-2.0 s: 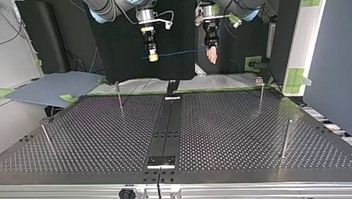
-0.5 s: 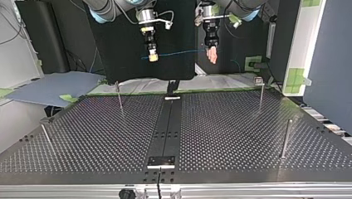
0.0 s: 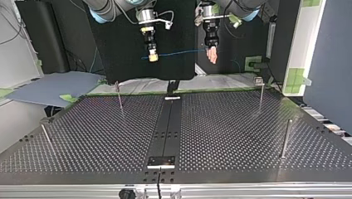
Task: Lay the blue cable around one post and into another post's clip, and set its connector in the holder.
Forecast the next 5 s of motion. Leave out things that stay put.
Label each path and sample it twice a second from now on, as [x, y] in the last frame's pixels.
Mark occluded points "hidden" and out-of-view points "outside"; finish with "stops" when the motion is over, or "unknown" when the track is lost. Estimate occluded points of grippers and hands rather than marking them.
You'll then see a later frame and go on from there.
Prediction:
blue cable: [194, 51] [194, 51] [194, 51] [194, 51] [193, 51] [192, 51] [191, 49] [191, 49] [191, 52] [189, 58] [187, 66]
robot's left gripper: [212, 54] [212, 54] [212, 54] [212, 54] [212, 54] [211, 53] [211, 53] [211, 53] [211, 53] [215, 61] [215, 70]
robot's right gripper: [153, 58] [153, 58] [153, 58] [153, 58] [153, 58] [151, 57] [150, 55] [150, 55] [150, 55] [144, 63] [140, 69]

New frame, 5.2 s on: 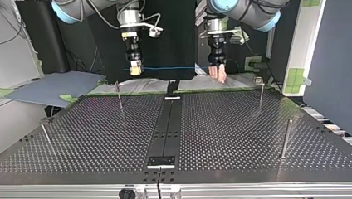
blue cable: [186, 68] [191, 75] [197, 82] [202, 90] [219, 97] [234, 102] [243, 108] [250, 112] [256, 117] [257, 119] [251, 121]
robot's left gripper: [217, 72] [225, 81] [238, 93] [247, 96] [263, 108] [281, 117] [308, 128] [318, 136] [329, 143] [325, 143] [314, 139]
robot's right gripper: [136, 70] [134, 75] [137, 86] [140, 97] [149, 95] [163, 96] [170, 98] [177, 102] [187, 107] [188, 109] [180, 112]

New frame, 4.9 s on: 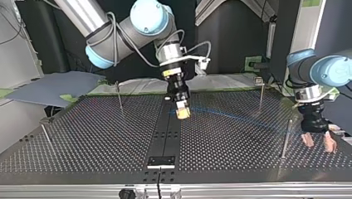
blue cable: [253, 121] [241, 124] [230, 122] [220, 117] [215, 110] [213, 103] [212, 88] [210, 84] [208, 92] stops
robot's left gripper: [316, 140] [302, 133] [297, 133] [292, 132] [290, 131] stops
robot's right gripper: [183, 111] [161, 109] [147, 103] [128, 93] [120, 80] [116, 65] [108, 53] [97, 61] [85, 68] [78, 67] [83, 70]

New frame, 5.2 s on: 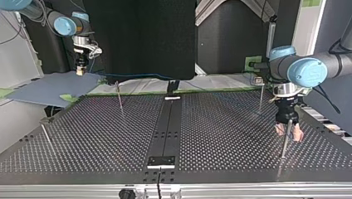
blue cable: [207, 90] [207, 91] [209, 93] [211, 94] [213, 95] stops
robot's left gripper: [288, 130] [289, 130] [289, 130] [290, 127] [292, 121] [303, 109] [326, 123] [333, 136] [327, 134] [305, 120] [298, 107]

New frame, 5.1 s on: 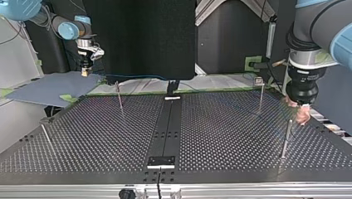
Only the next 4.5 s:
robot's left gripper: [298, 105] [301, 103] [301, 104] [301, 103] [301, 103] [293, 102] [255, 93] [226, 78] [211, 64] [194, 58]

